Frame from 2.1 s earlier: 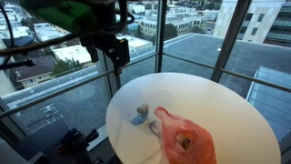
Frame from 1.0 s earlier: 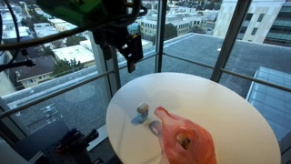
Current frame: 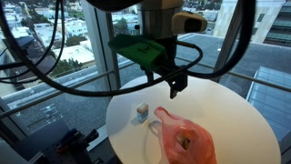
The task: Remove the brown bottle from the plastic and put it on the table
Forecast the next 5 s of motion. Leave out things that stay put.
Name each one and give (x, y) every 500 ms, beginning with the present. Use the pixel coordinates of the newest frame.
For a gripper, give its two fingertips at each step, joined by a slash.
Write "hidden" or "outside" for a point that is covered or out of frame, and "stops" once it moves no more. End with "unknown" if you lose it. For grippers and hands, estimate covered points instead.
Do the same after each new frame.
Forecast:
brown bottle with yellow label: (184, 141) (184, 141) (184, 141) (184, 141) (184, 141) (184, 141) (185, 141) (187, 140) (188, 138) stops
gripper: (171, 97)/(151, 84) (180, 113)/(161, 97) (181, 114)/(161, 98) (185, 124)/(166, 109) (183, 132)/(165, 117) (179, 141)/(162, 125) (188, 145)/(170, 130) (194, 147)/(176, 131) (197, 144)/(180, 127) (197, 146)/(182, 129) (195, 145)/(184, 132)

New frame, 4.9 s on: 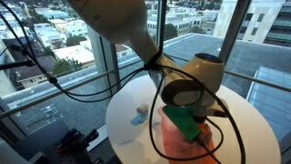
brown bottle with yellow label: (189, 138) (189, 137) (185, 133) (176, 124) (165, 112) (155, 105) (151, 112) (149, 118) (148, 119) (149, 119) (152, 116)
gripper: (196, 146)/(183, 131) (196, 141)/(187, 131) (189, 136)/(180, 126) (179, 127)/(170, 118) (169, 113)/(160, 106) (159, 107)/(150, 101) (152, 114)/(143, 108) (152, 120)/(144, 113) (152, 120)/(143, 114) (153, 120)/(145, 114) (155, 116)/(147, 111)

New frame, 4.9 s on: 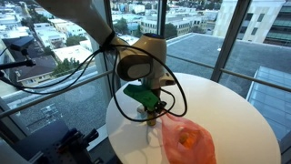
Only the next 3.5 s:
small blue and white carton: (143, 113) (143, 113) (142, 112) (141, 112) (139, 111) (133, 110) stops
gripper: (155, 117)/(146, 111) (158, 115)/(150, 110) (158, 116)/(150, 111) (156, 114)/(148, 109) (154, 113)/(146, 109) (156, 115)/(145, 108) (155, 114)/(142, 106) (151, 109)/(137, 101)

